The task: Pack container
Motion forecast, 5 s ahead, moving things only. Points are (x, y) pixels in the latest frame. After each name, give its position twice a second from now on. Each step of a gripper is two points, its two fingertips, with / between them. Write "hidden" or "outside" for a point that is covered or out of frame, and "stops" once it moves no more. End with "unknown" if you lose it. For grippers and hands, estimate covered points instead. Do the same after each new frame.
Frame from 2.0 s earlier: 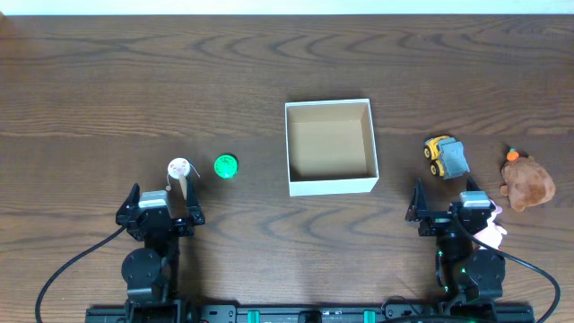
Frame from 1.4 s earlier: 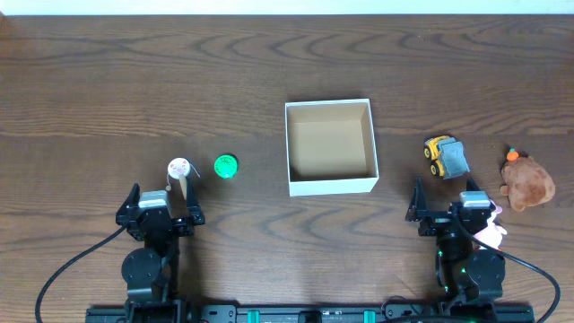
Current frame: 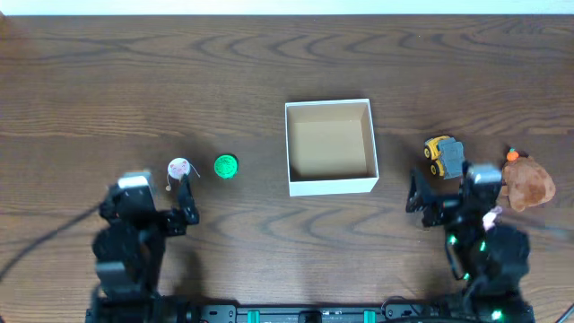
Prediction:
white open cardboard box: (331, 147) (330, 147) (329, 147) (327, 146) (322, 146) (321, 146) (319, 146) (309, 146) (308, 146) (300, 146) (299, 147)
robot's left gripper: (132, 182)/(183, 175) (139, 179)/(189, 172) (159, 182)/(181, 179) (170, 180)/(171, 180) (170, 181)/(171, 181) (170, 181)/(171, 181) (170, 181)/(171, 181) (169, 181)/(171, 181) (169, 181)/(171, 181) (169, 181)/(171, 181) (164, 182)/(176, 180)
robot's right gripper: (412, 164)/(461, 160) (396, 139)/(437, 136) (401, 149)/(401, 149) (372, 148)/(372, 148) (365, 144)/(365, 144) (379, 138)/(379, 138) (362, 141)/(362, 141) (351, 138)/(351, 138) (353, 149)/(353, 149) (344, 148)/(344, 148) (344, 147)/(345, 147)

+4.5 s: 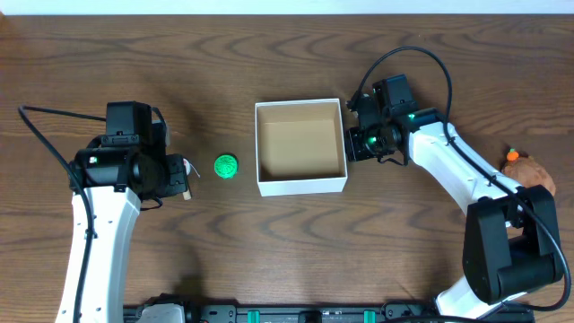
yellow and grey toy truck: hidden hidden hidden (446, 157) (444, 157) (442, 157) (425, 147) (346, 100) (331, 121) (317, 142) (306, 148)
robot's left gripper: (169, 181)/(171, 181) (164, 182)/(176, 180) (148, 184)/(192, 177) stops
robot's right gripper: (344, 148)/(344, 148) (344, 147)/(345, 147) (392, 118)/(437, 118) (441, 142)/(488, 143) (437, 159)/(473, 156) (442, 157)/(462, 156) (427, 146)/(447, 145) (341, 108)/(363, 106) (309, 138)/(328, 137) (306, 138)/(328, 137) (302, 135)/(328, 132)

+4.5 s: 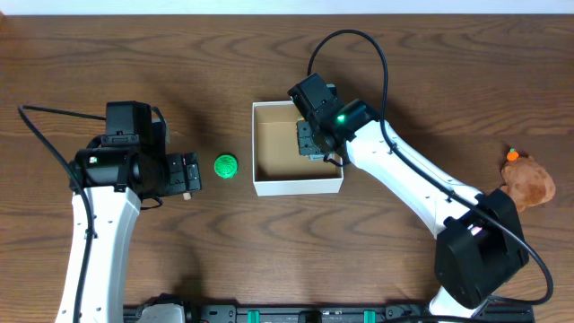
yellow and grey toy truck: (317, 142) (306, 148) (296, 155) (296, 154) (296, 154) hidden hidden hidden hidden hidden hidden
robot's right gripper: (306, 138)/(328, 137) (302, 135)/(328, 132) (300, 155)/(305, 152) (293, 165)/(293, 165) (288, 171)/(288, 171) (294, 147)/(294, 147) (286, 148)/(287, 147) (294, 133)/(296, 132) (302, 130)/(305, 129) (299, 131)/(304, 129) (290, 149)/(295, 145)

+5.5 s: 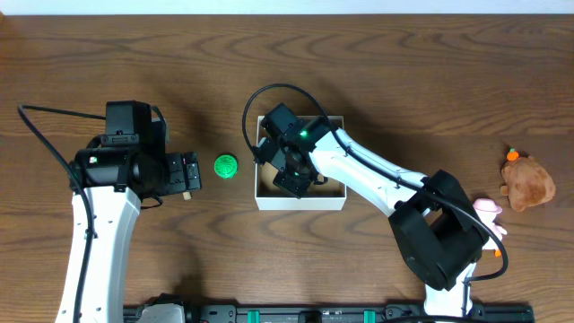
brown capybara plush with orange: (527, 181) hidden hidden (527, 181) (527, 181) (525, 180) (503, 158) (417, 97) (300, 134) (283, 143) (269, 152)
robot's right gripper: (288, 187)/(292, 179) (292, 140)/(300, 133) (426, 107)/(479, 109) (519, 155)/(570, 175) (529, 174)/outside (528, 178)/(546, 182) (513, 165)/(514, 165) (411, 87)/(412, 87) (307, 138)/(308, 137) (298, 138)/(299, 137) (274, 148)/(275, 148)

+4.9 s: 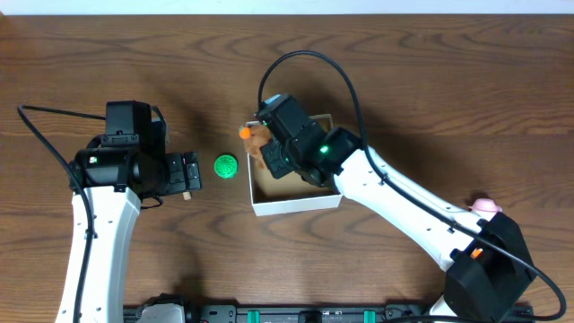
brown capybara plush with orange: (268, 150) (271, 159) (274, 170) stops
toy duck with pink hat: (487, 228) (487, 228) (487, 228) hidden hidden (486, 228) (481, 224) (426, 187) (358, 169) (329, 174) (318, 180)
robot's right gripper: (276, 147)/(276, 147) (278, 158)/(284, 154) (259, 165)/(298, 144) (332, 122)/(382, 115) (484, 171)/(531, 202) (475, 203)/(515, 233) (483, 217)/(483, 217) (434, 155)/(434, 155) (342, 172)/(342, 172) (318, 168)/(318, 168) (300, 194)/(314, 165)

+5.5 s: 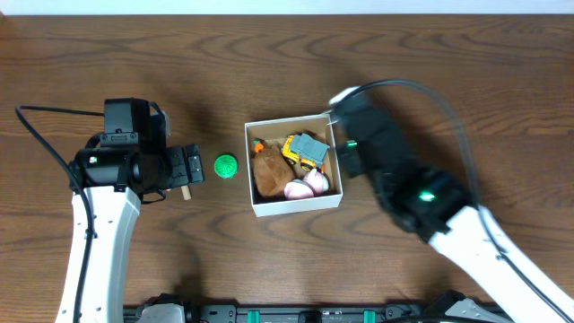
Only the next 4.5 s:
white open cardboard box: (293, 164) (293, 164) (293, 164) (299, 163) (303, 163) stops
yellow and grey toy truck: (306, 151) (306, 151) (306, 151) (314, 152) (319, 152) stops
brown capybara plush with orange: (272, 170) (272, 170) (272, 170) (278, 166) (282, 164) stops
robot's left gripper: (152, 175)/(198, 166) (172, 148)/(189, 144) (228, 142)/(231, 142) (254, 140)/(255, 140) (233, 136)/(258, 142) (198, 146)/(240, 144) (203, 163)/(244, 161) (207, 168)/(243, 166) (217, 167)/(234, 166) (215, 143)/(233, 141)
robot's right gripper: (353, 123)/(353, 123) (445, 149)/(445, 149) (442, 156)/(442, 156) (442, 157)/(442, 157) stops

